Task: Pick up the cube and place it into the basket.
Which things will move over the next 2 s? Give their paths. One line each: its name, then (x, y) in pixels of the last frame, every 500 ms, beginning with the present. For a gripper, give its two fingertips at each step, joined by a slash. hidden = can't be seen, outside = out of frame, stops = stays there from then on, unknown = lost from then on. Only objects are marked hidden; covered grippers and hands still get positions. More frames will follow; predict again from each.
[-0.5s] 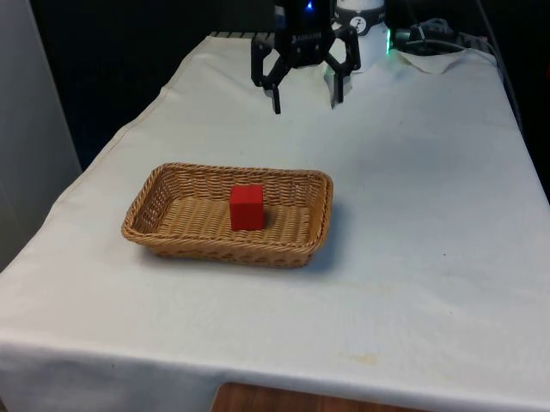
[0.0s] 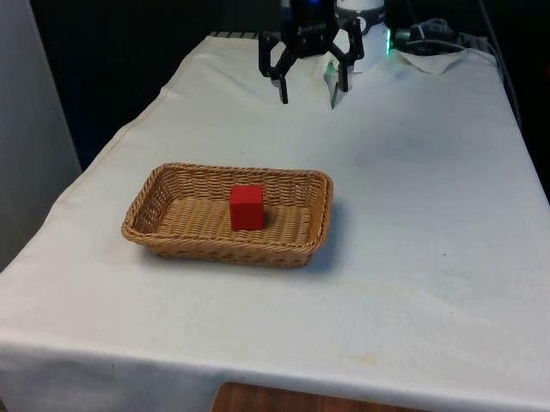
robot gripper: (285, 102)/(345, 91) (290, 95)/(348, 84) stops

